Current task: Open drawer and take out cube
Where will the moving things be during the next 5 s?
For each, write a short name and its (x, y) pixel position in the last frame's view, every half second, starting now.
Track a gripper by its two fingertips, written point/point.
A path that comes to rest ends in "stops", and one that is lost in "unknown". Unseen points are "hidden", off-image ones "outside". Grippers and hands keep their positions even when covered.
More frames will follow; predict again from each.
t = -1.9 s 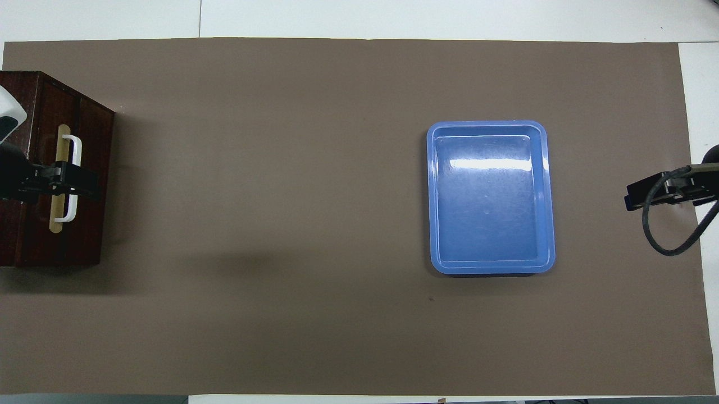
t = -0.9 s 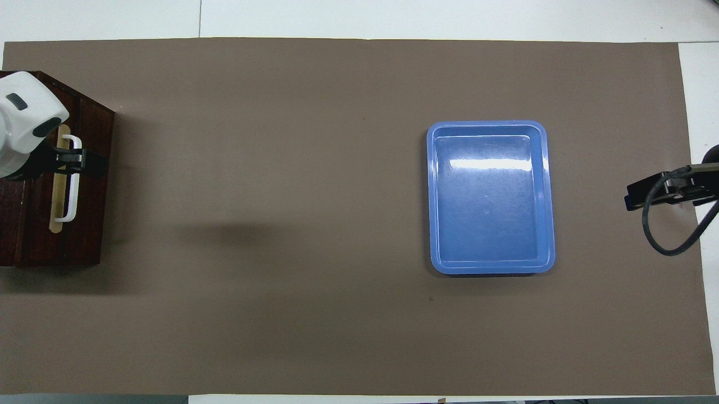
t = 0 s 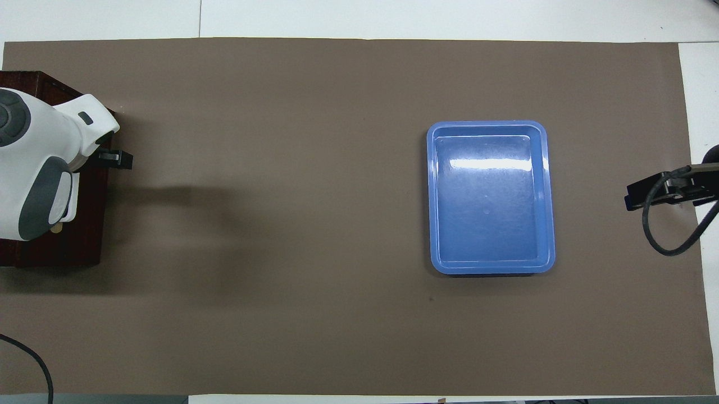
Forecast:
wooden drawer with white handle: (18, 175) (38, 174) (59, 173) (76, 174) stops
robot's left gripper: (119, 163)/(68, 157) (126, 170)/(76, 164) (171, 171)/(124, 162) (191, 175)/(144, 166) (182, 164)/(129, 159) (111, 136)/(53, 151) (52, 131)/(20, 175) (75, 136)/(59, 182) (80, 140)/(72, 185) (84, 151)/(81, 179) (78, 148)/(75, 175)
robot's right gripper: (694, 198)/(631, 202) (694, 198)/(631, 202) (694, 198)/(631, 202) (694, 198)/(631, 202) (694, 198)/(631, 202) (694, 198)/(631, 202) (694, 198)/(631, 202) (698, 215)/(635, 219) (700, 217)/(637, 221) (693, 213)/(631, 217) (610, 219)/(562, 201)

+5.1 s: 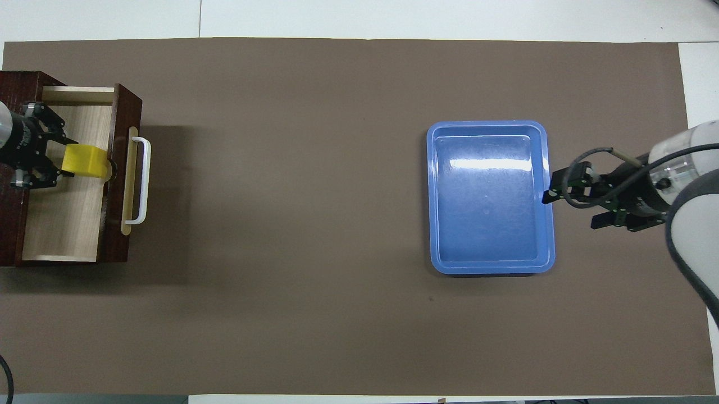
yellow cube: (85, 160) (95, 144) (209, 150) (277, 163) (277, 162) (277, 163) (277, 163) (273, 163) (281, 164) stops
robot's left gripper: (68, 144)/(65, 172) (74, 126)/(71, 158) (202, 139)/(208, 169) (257, 152)/(264, 180) (256, 151)/(263, 179) (257, 152)/(264, 180) (257, 151)/(264, 179) (253, 152)/(260, 180) (260, 153)/(267, 181) stops
robot's right gripper: (588, 221)/(543, 197) (447, 213)/(422, 172) (375, 217)/(363, 170) (334, 203)/(326, 158) (312, 212)/(302, 166) (310, 205)/(300, 158) (304, 198)/(295, 150) (300, 198)/(291, 151) (300, 178)/(293, 131) (292, 188)/(283, 141) (284, 186)/(277, 153)

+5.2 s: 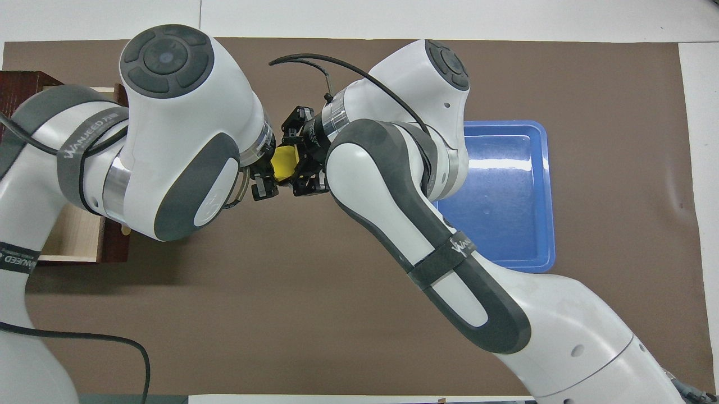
wooden drawer with white handle: (81, 175) (81, 175) (81, 175) (81, 175) (78, 176) (57, 176) (24, 175) (18, 175) stops
yellow cube: (284, 163) (286, 161) (296, 150) (397, 119) (481, 157) (531, 201) (532, 218) (524, 222) (517, 226) stops
robot's left gripper: (265, 153)/(272, 181) (267, 150)/(274, 179) (259, 140)/(264, 189) (214, 148)/(213, 195) (157, 152)/(148, 197) (116, 148)/(104, 193) (58, 145)/(44, 191) (82, 130)/(59, 176) (128, 116)/(90, 162) (93, 157)/(29, 168) (100, 184)/(42, 184)
robot's right gripper: (283, 182)/(278, 154) (285, 180)/(280, 151) (295, 170)/(291, 141) (383, 137)/(378, 110) (509, 163)/(503, 138) (527, 222)/(520, 198) (524, 231)/(518, 207) (514, 234)/(509, 210) (511, 239)/(506, 216) (515, 245)/(507, 212) (527, 234)/(516, 193)

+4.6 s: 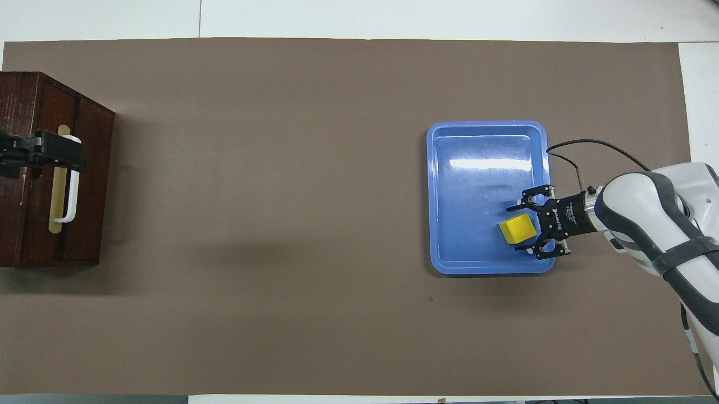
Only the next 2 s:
robot's left gripper: (79, 167)/(16, 171) (108, 188)/(51, 187) (134, 196)/(76, 194) (134, 196)/(77, 194) (122, 195)/(65, 194)
robot's right gripper: (516, 246)/(508, 210) (544, 223)/(528, 181) (612, 184)/(569, 162) (668, 172)/(608, 173) (691, 215)/(627, 217)

